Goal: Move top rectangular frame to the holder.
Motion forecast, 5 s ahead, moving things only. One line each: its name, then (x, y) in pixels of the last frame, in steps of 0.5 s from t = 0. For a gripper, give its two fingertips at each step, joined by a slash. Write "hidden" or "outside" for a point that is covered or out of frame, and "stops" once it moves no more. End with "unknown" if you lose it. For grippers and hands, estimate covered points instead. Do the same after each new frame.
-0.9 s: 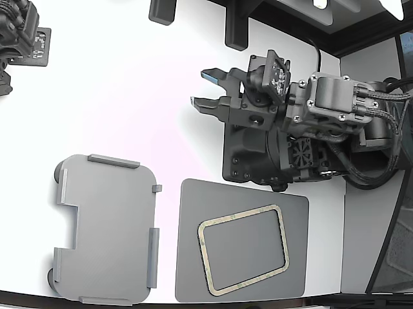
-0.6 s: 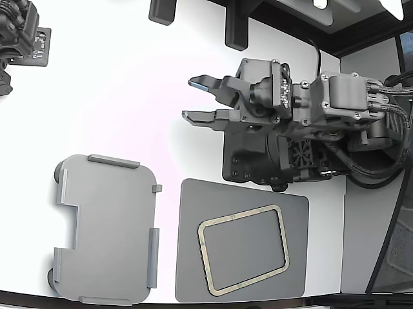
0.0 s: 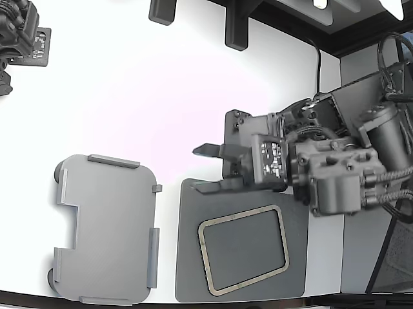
beige rectangular frame: (245, 248) (245, 248) (245, 248) (245, 248) (245, 248) (245, 249) (245, 249) (246, 250) (246, 257) (188, 273) (128, 239)
right gripper: (193, 151)/(192, 186) (228, 204)/(231, 234) (226, 214)/(230, 237) (224, 212)/(229, 233) (222, 209)/(227, 229) (222, 209)/(226, 226) (224, 212)/(227, 223) (226, 215)/(228, 221) (231, 216)/(231, 221) (204, 223)/(201, 229) (162, 209)/(161, 214)

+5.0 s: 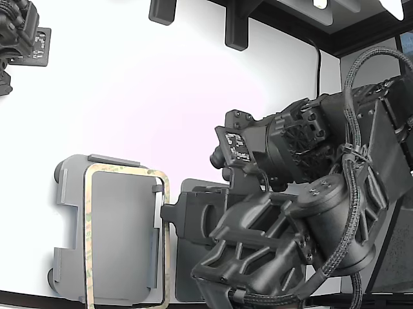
beige rectangular frame: (128, 239) (110, 237) (113, 235) (112, 233) (112, 231) (111, 229) (110, 230) stops
right gripper: (162, 209)/(161, 214) (146, 211)/(145, 216) (148, 209)/(146, 214) (148, 207)/(146, 212) (148, 205)/(146, 211) (147, 203)/(145, 210) (145, 201)/(143, 211) (143, 199)/(141, 211) (165, 156)/(154, 170) (202, 90)/(186, 111) (218, 63)/(207, 93)

